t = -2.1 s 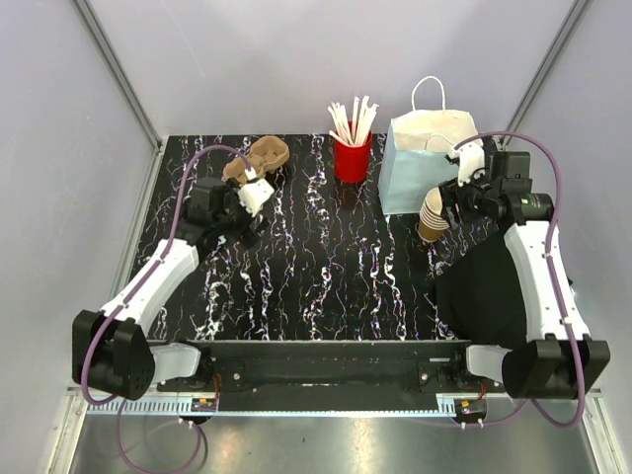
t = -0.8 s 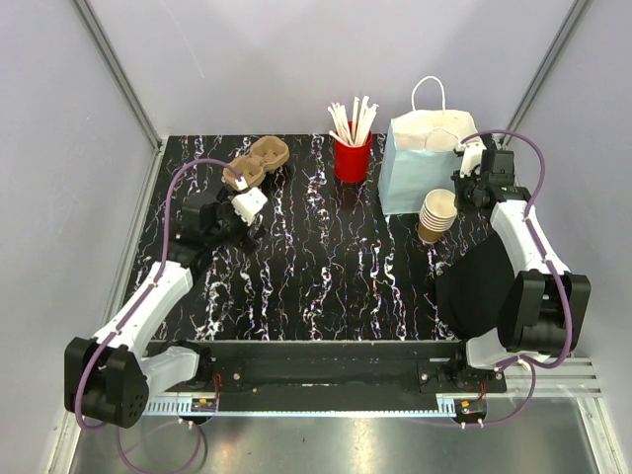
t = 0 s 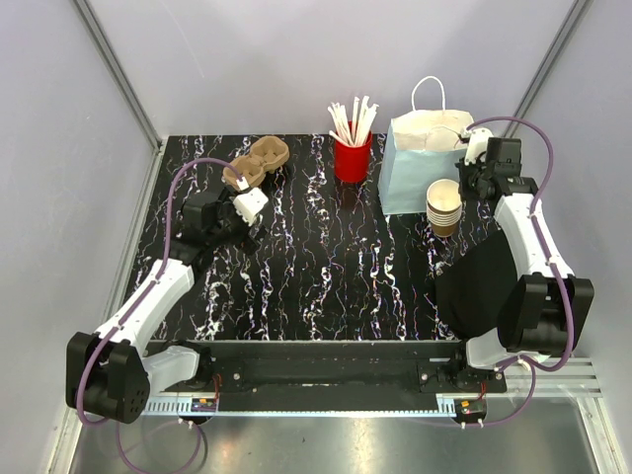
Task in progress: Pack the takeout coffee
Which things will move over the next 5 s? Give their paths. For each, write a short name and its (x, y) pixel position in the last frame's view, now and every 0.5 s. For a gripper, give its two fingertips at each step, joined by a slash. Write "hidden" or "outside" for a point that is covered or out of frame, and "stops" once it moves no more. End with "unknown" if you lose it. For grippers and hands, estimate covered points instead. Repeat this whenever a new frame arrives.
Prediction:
brown paper cup: (444, 202) (447, 198) (449, 190) (415, 194) (356, 216) (335, 229) (313, 242) stops
robot's left gripper: (242, 210)/(266, 234) (243, 211)/(267, 235) (243, 211)/(267, 235) (240, 210)/(265, 233) (222, 203)/(251, 220) (216, 199)/(246, 215) stops
robot's right gripper: (461, 189)/(462, 189) (466, 184)/(466, 184) (473, 177)/(474, 177) (426, 179)/(426, 179) (361, 200)/(362, 200) (325, 219)/(326, 219) (321, 226)/(321, 226) (319, 229)/(324, 226) (318, 222)/(336, 204) (347, 201)/(368, 184) (368, 200)/(389, 184)

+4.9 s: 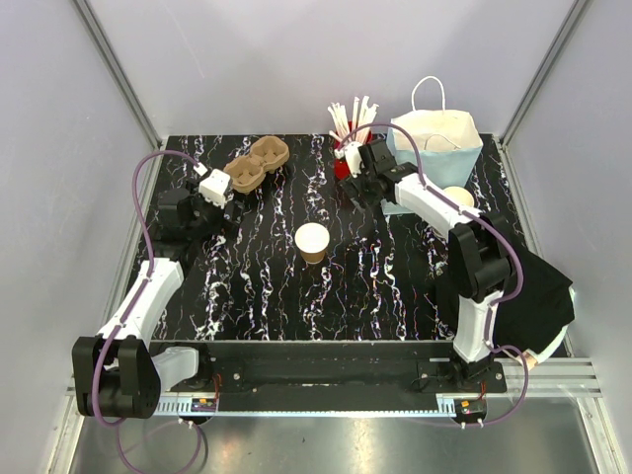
light blue paper bag: (428, 159) (453, 147) stops
robot's left gripper: (213, 201)/(243, 216) (213, 201)/(243, 216) (209, 201)/(239, 217) (205, 198)/(232, 215) (201, 205)/(229, 219) (203, 208)/(226, 220) (205, 208)/(223, 216) (205, 208)/(217, 213) (206, 207)/(214, 210) stops
robot's right gripper: (360, 204)/(380, 187) (385, 190)/(406, 176) (378, 190)/(401, 176) (372, 195)/(394, 175) (374, 215)/(395, 196) (374, 221)/(394, 203) stops

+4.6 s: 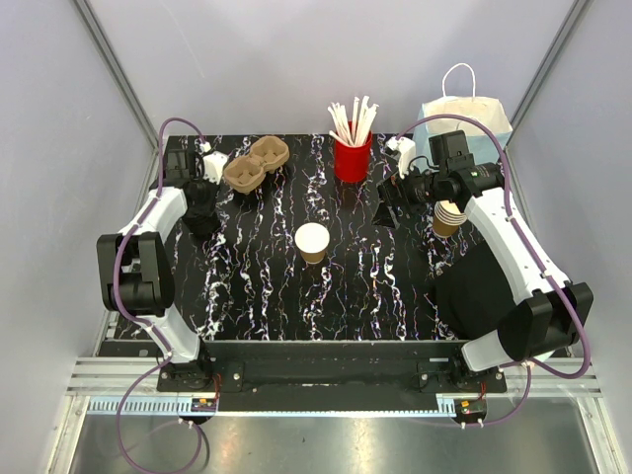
black cup lid: (197, 210) (197, 209) (197, 208) (213, 196) (262, 236) (302, 317) (309, 333) (309, 333) (308, 330) (308, 320) (310, 265)
robot's left gripper: (206, 207)/(213, 210) (207, 207)/(210, 208) (207, 204)/(209, 205) (223, 189)/(225, 191) (268, 207)/(269, 212) (273, 237)/(276, 264) (299, 280)/(294, 313) (309, 296)/(307, 320) (310, 311)/(309, 322) (312, 317)/(311, 318) (314, 252)/(314, 253)
robot's right gripper: (372, 223)/(392, 205) (372, 223)/(392, 205) (372, 223)/(392, 205) (364, 211)/(381, 194) (328, 186)/(341, 179) (342, 212)/(357, 193) (376, 261)/(390, 233) (386, 251)/(405, 219) (389, 251)/(408, 218) (389, 249)/(409, 216) (378, 254)/(390, 218)

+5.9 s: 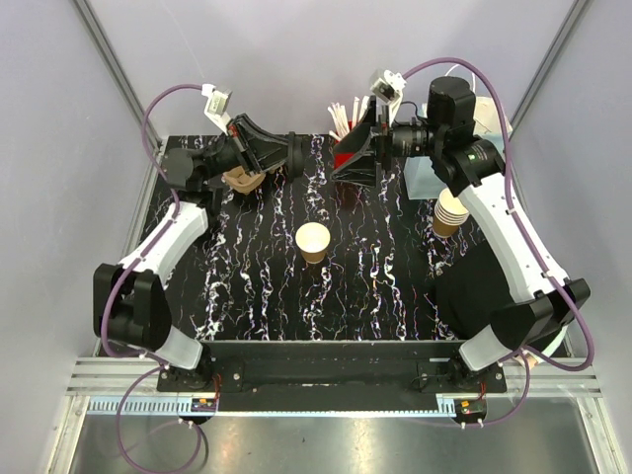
black cup lid: (294, 155) (300, 154) (306, 156) (306, 155) (307, 158) (307, 161) (319, 186) (332, 213) (310, 212) (311, 229) (313, 235)
robot's left gripper: (299, 146)/(299, 147) (308, 146)/(308, 147) (313, 148)/(313, 148) (313, 148)/(313, 148) (314, 148)/(314, 149) (297, 136)/(295, 144) (253, 132)/(269, 140) (214, 170)/(246, 179) (173, 181)/(209, 185) stops
robot's right gripper: (331, 177)/(333, 152) (318, 181)/(319, 157) (313, 175)/(313, 156) (310, 174)/(310, 163) (308, 167)/(308, 167) (310, 171)/(310, 171) (326, 180)/(326, 180) (332, 225)/(332, 225) (306, 218)/(306, 218) (315, 243)/(315, 243) (315, 243)/(315, 243)

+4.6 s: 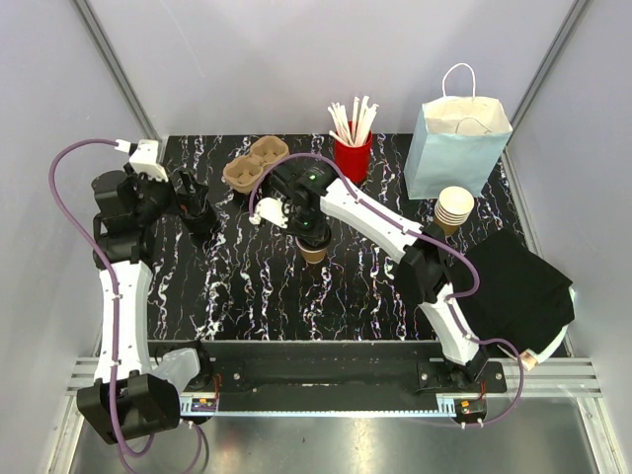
robot's left gripper: (172, 183)/(206, 186) (173, 183)/(207, 187) (173, 184)/(207, 187) (173, 184)/(207, 187) (174, 184)/(208, 187) (174, 184)/(208, 187) (184, 184)/(215, 189) (264, 201)/(286, 219) (275, 212)/(295, 231) (277, 217)/(296, 235) (278, 220)/(297, 237)
robot's right gripper: (315, 243)/(315, 243) (314, 243)/(314, 243) (313, 244)/(313, 244) (314, 246)/(314, 246) (314, 247)/(314, 246) (311, 247)/(311, 240) (310, 237)/(315, 209) (353, 251)/(369, 229) (329, 228)/(346, 226) (318, 229)/(334, 229) (314, 236)/(329, 236)

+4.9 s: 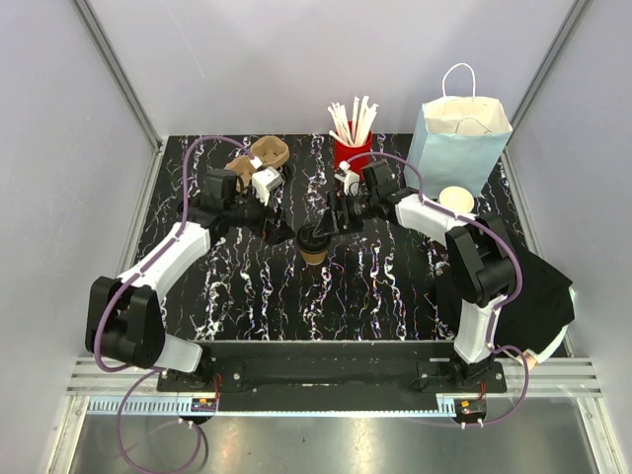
robot's left gripper: (278, 217)/(296, 235) (281, 223)/(299, 240) (284, 230)/(301, 245) (276, 230)/(291, 240) (282, 238)/(291, 242) (286, 241)/(292, 243) (290, 242)/(293, 242) (281, 232)/(291, 233) (283, 234)/(292, 234) (292, 237)/(296, 237) (290, 235)/(298, 235)
robot's right gripper: (315, 234)/(330, 234) (314, 238)/(327, 238) (315, 236)/(325, 236) (313, 236)/(323, 235) stops

